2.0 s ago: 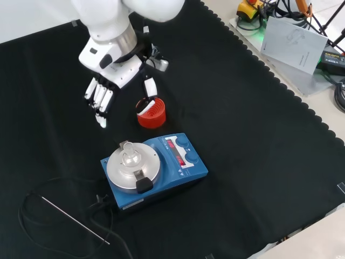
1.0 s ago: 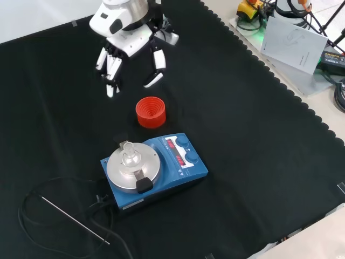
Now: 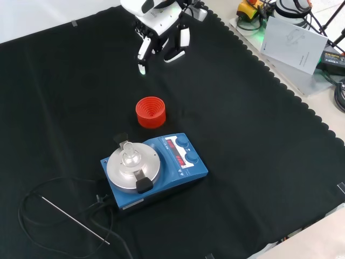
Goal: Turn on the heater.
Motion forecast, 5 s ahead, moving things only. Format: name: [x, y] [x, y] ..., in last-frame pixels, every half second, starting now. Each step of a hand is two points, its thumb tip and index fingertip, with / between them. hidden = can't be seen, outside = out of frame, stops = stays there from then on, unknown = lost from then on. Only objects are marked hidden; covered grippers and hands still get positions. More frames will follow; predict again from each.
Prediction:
white five-fingered robot hand: [165, 61]/[143, 73] [169, 67]/[151, 83] [172, 73]/[158, 94] [176, 79]/[165, 104] [177, 81]/[168, 107] [178, 84]/[171, 110] [180, 87]/[173, 114] [187, 92]/[183, 118] [190, 100]/[187, 127] [190, 110]/[188, 137] [191, 116]/[189, 142]

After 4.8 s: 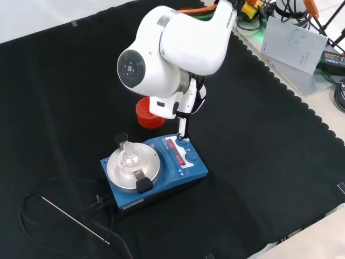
white five-fingered robot hand: [191, 114]/[189, 140] [192, 118]/[190, 144] [192, 121]/[190, 146] [192, 122]/[190, 148] [192, 123]/[190, 149] [193, 124]/[191, 150] [194, 125]/[192, 151] [195, 127]/[193, 153] stops

